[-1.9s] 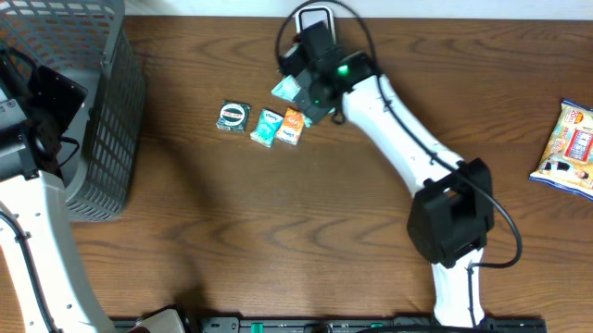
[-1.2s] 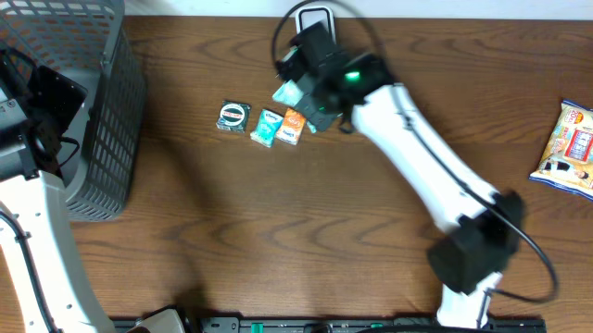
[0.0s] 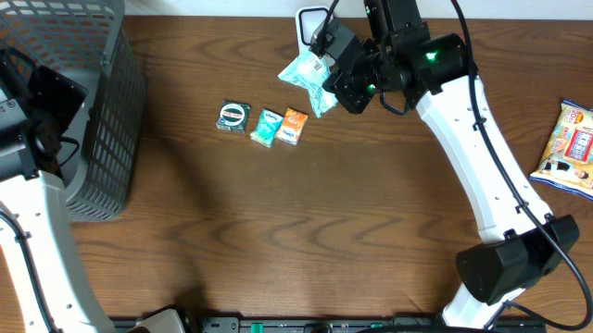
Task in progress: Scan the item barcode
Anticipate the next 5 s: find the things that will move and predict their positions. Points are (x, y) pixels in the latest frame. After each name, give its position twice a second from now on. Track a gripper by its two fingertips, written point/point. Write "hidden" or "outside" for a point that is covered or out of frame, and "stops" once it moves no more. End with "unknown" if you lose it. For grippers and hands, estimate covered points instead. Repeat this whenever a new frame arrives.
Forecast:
mint green wipes packet: (310, 81) (322, 83) hidden hidden hidden hidden (375, 137) (339, 146) (320, 158) (331, 166) (331, 166)
robot's right gripper: (327, 84)/(327, 84) (329, 80)/(329, 80) (379, 106)/(379, 106) (365, 136)/(373, 133) (355, 133)/(376, 125) (376, 136)/(397, 133) (386, 132)/(386, 132) (319, 131)/(319, 131) (325, 160)/(325, 160) (366, 152)/(373, 153) (330, 146)/(330, 146)

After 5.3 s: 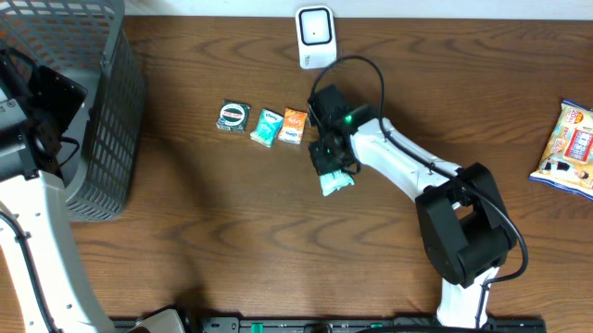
mint green wipes packet: (331, 166) (336, 170) (338, 171) (341, 173) (342, 174) (341, 173) (332, 109) (323, 52) (316, 29) (316, 27) (395, 48)
robot's right gripper: (328, 163)/(328, 163) (336, 161)/(336, 161) (344, 174)/(344, 173) (349, 175)/(357, 173) (330, 159)/(351, 153) (335, 180)/(345, 176) (331, 137)/(332, 136) (330, 18)/(332, 18) (313, 29)/(315, 28) (316, 35)/(318, 34) (376, 49)/(378, 49)

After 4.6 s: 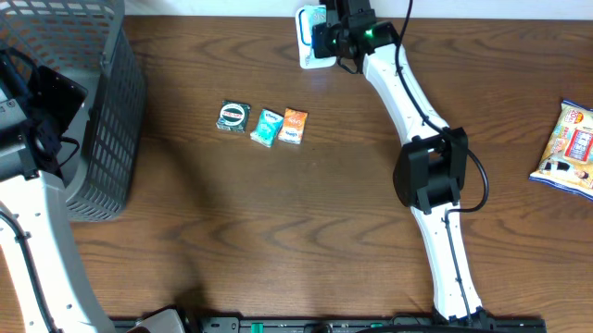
mint green wipes packet: (317, 28) (414, 54) (524, 109) (532, 120) (536, 125) stops
small orange tissue pack: (292, 126) (292, 126) (292, 126) (292, 126) (292, 126) (292, 126) (292, 126) (295, 125) (308, 109) (326, 89) (329, 85)
robot's right gripper: (318, 37)/(320, 37) (420, 56)/(422, 56) (522, 105)/(535, 109) (503, 104)/(539, 124) (411, 64)/(440, 77) (296, 103)/(321, 111) (289, 124)/(309, 132) (298, 132)/(298, 132) (311, 119)/(311, 119) (334, 90)/(334, 90) (334, 89)/(334, 89)

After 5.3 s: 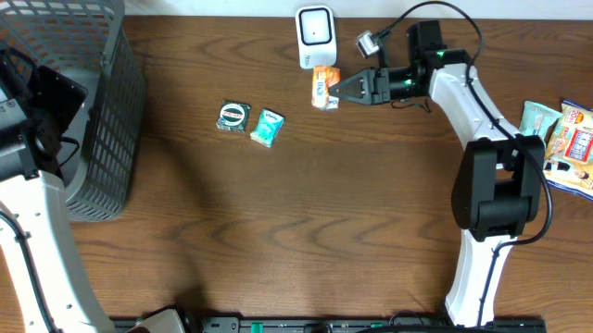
small orange tissue pack: (325, 88) (313, 110) hidden hidden hidden (313, 5) hidden hidden hidden (521, 112) (508, 107)
robot's right gripper: (328, 92)/(328, 92) (318, 113)/(318, 113) (334, 53)/(334, 53) outside (328, 13)/(328, 13) (332, 13)/(332, 13) (374, 0)/(374, 0) (514, 71)/(514, 71) (576, 91)/(577, 91) (537, 107)/(542, 110) (515, 107)/(530, 114)

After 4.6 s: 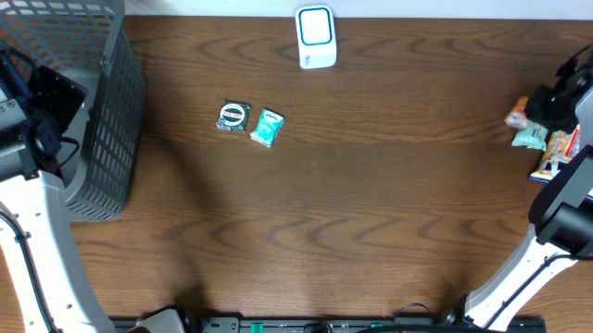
small orange tissue pack: (521, 112) (505, 105) (490, 99) stops
small teal tissue pack: (267, 128) (267, 128) (267, 128) (267, 128) hidden hidden hidden (326, 129) (316, 125) (316, 125) hidden
robot's right gripper: (529, 114)/(536, 118) (510, 95)/(528, 103) (377, 56)/(397, 57) (259, 117)/(275, 111) (292, 127)/(307, 119) (306, 122)/(326, 113) (318, 129)/(331, 126) (325, 126)/(325, 126) (314, 133)/(314, 133) (307, 118)/(322, 114) (300, 128)/(318, 119)

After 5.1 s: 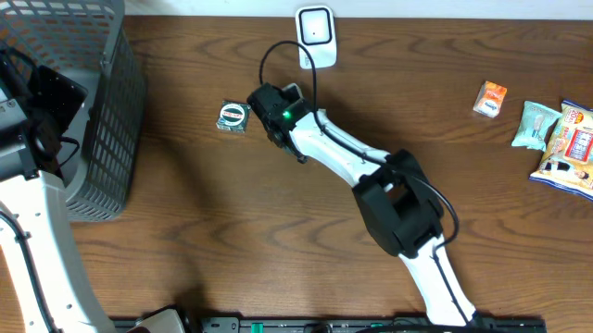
small teal tissue pack: hidden hidden (322, 120) (326, 130) (332, 142) (338, 154) (339, 154) (351, 111) (358, 94) (349, 98) (338, 107)
robot's right gripper: (306, 132)/(323, 123) (318, 128)/(318, 128) (320, 118)/(320, 118) (344, 152)/(348, 154) (372, 130)/(388, 137) (329, 145)/(346, 146) (341, 154)/(341, 154) (351, 112)/(351, 112) (359, 95)/(359, 95) (349, 98)/(349, 98) (332, 123)/(332, 123)

